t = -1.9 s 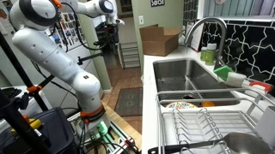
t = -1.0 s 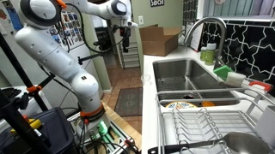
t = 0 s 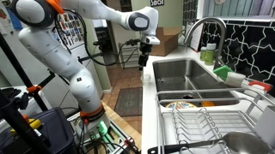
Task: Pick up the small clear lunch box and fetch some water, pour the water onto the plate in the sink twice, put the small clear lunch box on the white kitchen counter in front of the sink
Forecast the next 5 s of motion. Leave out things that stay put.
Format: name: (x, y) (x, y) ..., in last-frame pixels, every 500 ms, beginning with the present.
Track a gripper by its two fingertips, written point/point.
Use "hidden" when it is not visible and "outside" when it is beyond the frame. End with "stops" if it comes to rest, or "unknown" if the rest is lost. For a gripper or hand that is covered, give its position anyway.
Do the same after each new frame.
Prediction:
gripper: (141, 71)/(144, 67) (146, 70)/(148, 65) (146, 73)/(148, 68) (146, 76)/(149, 71) (149, 74)/(149, 68) (150, 76)/(146, 69) (152, 78)/(146, 72) (153, 80)/(146, 75) (153, 82)/(147, 78) (152, 82)/(149, 80) (151, 82)/(151, 81)

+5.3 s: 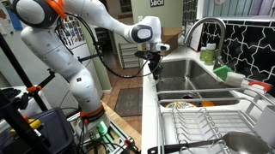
small clear lunch box: (153, 79) (157, 78) (169, 78) (180, 77) (182, 76) (184, 75) (185, 74) (187, 74) stops
gripper: (156, 80)/(155, 79) (159, 78)/(158, 77) (171, 79)/(170, 79) (182, 78)/(182, 78) (184, 78)/(184, 77) (184, 77)/(183, 76) (187, 76)/(186, 75) (189, 75)/(188, 74) stops

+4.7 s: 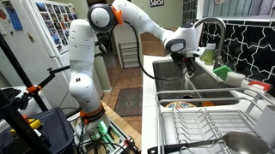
small clear lunch box: (189, 73) (188, 73) (188, 73) (190, 75) (193, 79) (197, 80) (199, 78) (201, 77) (203, 76) (202, 73) (202, 73)
gripper: (190, 75)/(190, 74) (189, 75)/(189, 74) (189, 75)/(188, 74) (191, 76)/(190, 76) (198, 82)/(197, 81) (200, 80)/(199, 80) (204, 79)/(202, 79) (208, 74)/(206, 75) (207, 72)/(206, 73) (206, 68)/(205, 69) (205, 66)/(204, 68)

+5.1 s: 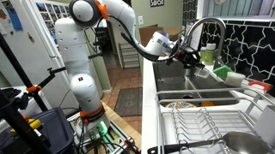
small clear lunch box: (202, 73) (201, 74) (201, 71) (202, 65) (202, 59) (200, 61) (195, 71) (189, 77) (185, 79) (185, 79) (187, 76)
gripper: (205, 66)/(204, 68) (203, 67)/(202, 69) (203, 65)/(202, 66) (202, 58)/(202, 60) (202, 51)/(202, 53) (201, 52)/(201, 54) (196, 65)/(195, 67) (191, 73)/(189, 74) (189, 74)/(188, 75) (189, 76)/(188, 77) (190, 74)/(189, 74)

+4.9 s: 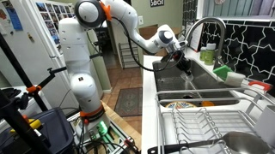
small clear lunch box: (187, 77) (187, 74) (187, 73) (187, 73) (187, 73) (187, 73) (186, 74) (186, 75) (189, 76) (190, 76) (193, 73)
gripper: (190, 75)/(189, 75) (190, 72)/(189, 73) (190, 72)/(190, 72) (191, 72)/(190, 72) (190, 71)/(189, 71) (190, 71)/(189, 71) (190, 72)/(189, 72) (189, 73)/(187, 74) (193, 71)/(192, 72) (193, 71)/(192, 72) (196, 67)/(195, 69)

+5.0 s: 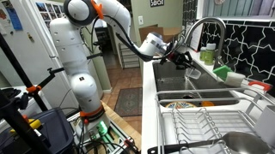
small clear lunch box: (193, 73) (197, 74) (199, 72) (199, 66) (199, 60) (195, 64) (187, 69) (179, 72) (172, 73) (163, 73) (155, 75)
gripper: (196, 67)/(195, 69) (198, 68)/(198, 70) (199, 65)/(199, 66) (199, 59)/(199, 61) (196, 52)/(197, 54) (195, 59)/(195, 61) (190, 60)/(189, 62) (180, 68)/(178, 70) (177, 69)/(176, 70) (169, 69)/(167, 70) (161, 73)/(159, 73)

